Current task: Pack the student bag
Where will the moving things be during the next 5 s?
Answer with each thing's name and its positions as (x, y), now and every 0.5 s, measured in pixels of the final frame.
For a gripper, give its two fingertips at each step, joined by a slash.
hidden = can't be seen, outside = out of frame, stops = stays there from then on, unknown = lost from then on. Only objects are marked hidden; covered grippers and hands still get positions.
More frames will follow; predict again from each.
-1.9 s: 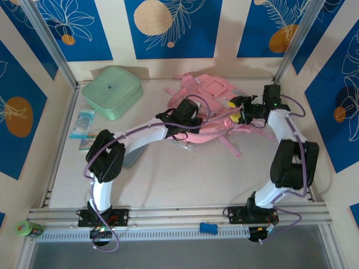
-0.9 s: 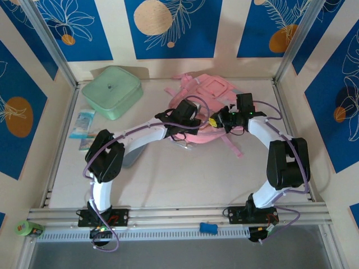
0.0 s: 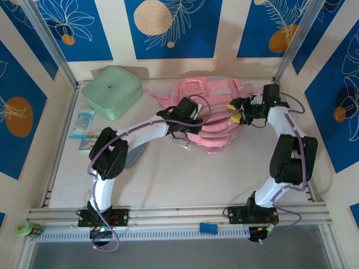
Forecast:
blue-grey pencil case: (132, 151) (132, 151) (132, 151) (132, 151) (132, 151) (132, 151) (132, 151) (136, 152) (145, 154) (146, 153) (150, 150)
robot's left gripper: (199, 127)/(200, 127) (200, 127)/(200, 127) (199, 127)/(200, 127) (181, 117)/(181, 117) (177, 109)/(177, 109) (151, 118)/(161, 119) (122, 140)/(135, 137) (123, 155)/(136, 149) (130, 159)/(140, 153) (137, 156)/(142, 152) (142, 154)/(145, 152)
robot's right gripper: (228, 107)/(231, 116) (209, 113)/(213, 123) (212, 118)/(212, 118) (218, 114)/(218, 114) (216, 112)/(217, 112) (211, 119)/(219, 128) (187, 147)/(198, 151) (184, 150)/(196, 155) (171, 151)/(182, 154) (152, 152)/(163, 154) (148, 152)/(158, 155)

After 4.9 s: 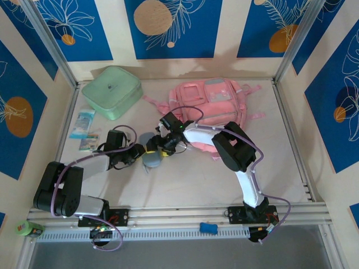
blue-grey pencil case: (150, 150) (151, 150) (153, 147) (175, 131) (214, 123) (234, 125) (242, 128) (242, 128) (236, 129) (221, 117) (221, 115)
robot's left gripper: (142, 154)/(145, 152) (144, 155)/(147, 152) (145, 154)/(148, 151) (145, 140)/(152, 134) (177, 119)/(187, 122) (205, 123)/(212, 134) (209, 119)/(214, 128) (213, 121)/(213, 122) (214, 105)/(214, 105) stops
robot's right gripper: (148, 152)/(158, 154) (151, 152)/(158, 155) (156, 151)/(159, 153) (176, 136)/(178, 138) (219, 123)/(220, 125) (242, 130)/(243, 133) (243, 131)/(244, 133) (243, 132)/(245, 134) (238, 132)/(239, 135) (220, 118)/(222, 120) (226, 117)/(230, 122)

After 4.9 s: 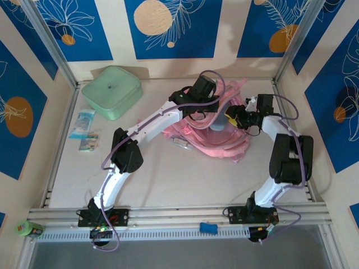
pink backpack: (210, 118) (209, 118) (209, 118) (208, 118) (208, 118) (208, 118) (208, 118) (209, 117) (205, 113) stops
small clear tube with label: (182, 143) (182, 143) (182, 143) (182, 143) (182, 143) (182, 143) (182, 143) (183, 143) (193, 150) stops
robot's left gripper: (216, 105)/(216, 105) (216, 104)/(216, 104) (214, 104)/(220, 104) (172, 111)/(178, 107) (180, 116)/(185, 113) (182, 124)/(186, 121) (186, 121)/(187, 120) (187, 120)/(188, 119) (191, 124)/(191, 124) stops
robot's right gripper: (225, 114)/(230, 120) (219, 126)/(220, 128) (226, 124)/(230, 128) (217, 135)/(223, 140) (216, 142)/(222, 146) (218, 142)/(223, 147) (218, 141)/(223, 146) (223, 130)/(228, 135) (228, 111)/(236, 117) (199, 138)/(206, 140) (194, 134)/(198, 135)

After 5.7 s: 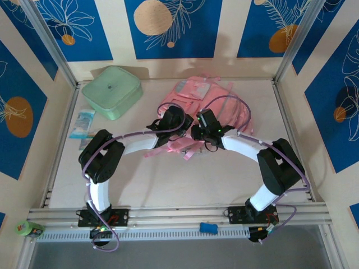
robot's left gripper: (192, 120)/(192, 120) (192, 120)/(192, 119) (191, 119)/(191, 119) (189, 119)/(189, 119) (189, 119)/(189, 118) (189, 117)/(189, 117) (188, 116)/(189, 116) (187, 115)/(187, 115) (187, 115)/(187, 115) (186, 118)/(186, 117) (182, 116)/(182, 116)
robot's right gripper: (195, 131)/(200, 131) (196, 130)/(200, 130) (201, 132)/(202, 132) (203, 136)/(204, 136) (195, 131)/(201, 132) (193, 128)/(199, 128) (195, 125)/(199, 125) (193, 124)/(196, 124) (194, 123)/(194, 123) (202, 129)/(202, 130) (209, 132)/(209, 132)

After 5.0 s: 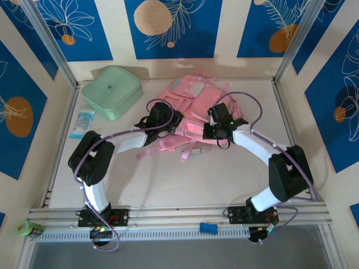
pink backpack: (198, 111) (195, 109) (189, 110) (184, 110) (182, 110) (181, 110) (180, 111) (176, 116) (169, 119) stops
robot's left gripper: (182, 116)/(182, 116) (180, 115)/(180, 115) (174, 114)/(174, 114) (160, 108)/(162, 104) (179, 129)/(182, 123) (184, 129)/(186, 124) (183, 128)/(183, 128) (152, 124)/(152, 124) (135, 123)/(138, 117) (152, 139)/(155, 130) (159, 134)/(160, 131)
robot's right gripper: (209, 132)/(209, 132) (205, 131)/(207, 131) (214, 129)/(215, 129) (196, 128)/(197, 128) (195, 130)/(195, 130) (194, 131)/(194, 131) (197, 134)/(197, 134) (197, 129)/(197, 129) (176, 138)/(176, 138) stops

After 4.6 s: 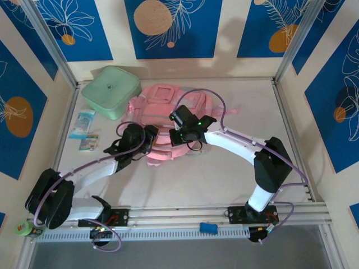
robot's left gripper: (154, 139)/(157, 130) (159, 132)/(159, 131) (148, 128)/(148, 128) (145, 126)/(145, 126) (141, 128)/(144, 124) (152, 127)/(160, 123) (165, 131)/(177, 128) (152, 136)/(165, 131) (149, 132)/(162, 126) (149, 114)/(166, 109) (153, 134)/(171, 128)
robot's right gripper: (175, 138)/(175, 138) (175, 138)/(175, 138) (186, 135)/(186, 135) (197, 121)/(198, 121) (196, 120)/(200, 120) (186, 114)/(193, 117) (180, 110)/(185, 112) (178, 114)/(182, 115) (180, 115)/(180, 115) (189, 115)/(189, 115) (182, 115)/(182, 115)

